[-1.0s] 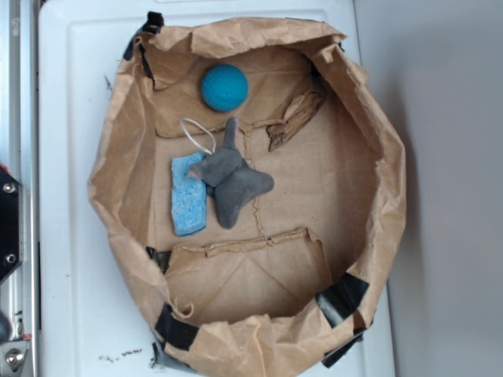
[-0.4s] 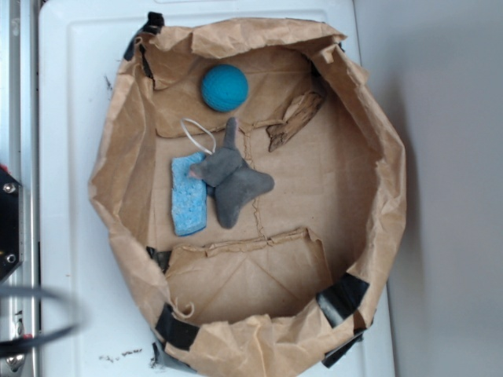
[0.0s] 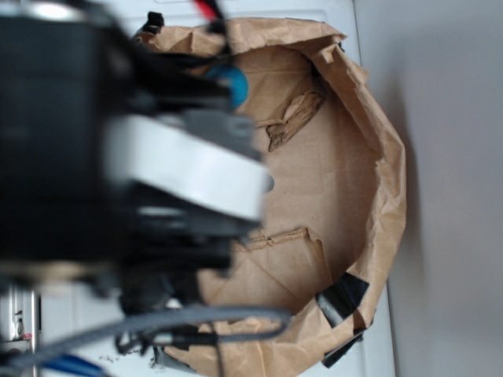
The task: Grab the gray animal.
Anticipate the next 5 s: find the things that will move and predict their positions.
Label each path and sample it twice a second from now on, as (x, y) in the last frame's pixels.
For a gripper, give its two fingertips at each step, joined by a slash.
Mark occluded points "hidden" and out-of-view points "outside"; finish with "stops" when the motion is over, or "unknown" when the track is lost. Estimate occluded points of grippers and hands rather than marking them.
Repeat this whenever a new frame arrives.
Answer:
gray plush animal: (233, 177) hidden hidden hidden (233, 177) (229, 176) (224, 174) (220, 171) (217, 168) (219, 171) (220, 174)
blue sponge: hidden hidden hidden hidden (189, 194) (185, 193) (180, 190) (177, 189) (177, 188) (175, 187) (173, 186)
black robot gripper: (169, 251)/(177, 149) (214, 253)/(228, 155) (208, 232)/(224, 143) (210, 204)/(226, 128) (257, 194)/(269, 124) (266, 200)/(279, 127) (251, 206)/(274, 129) (237, 208)/(264, 131) (224, 208)/(251, 134) (227, 203)/(246, 142) (230, 197)/(240, 150)

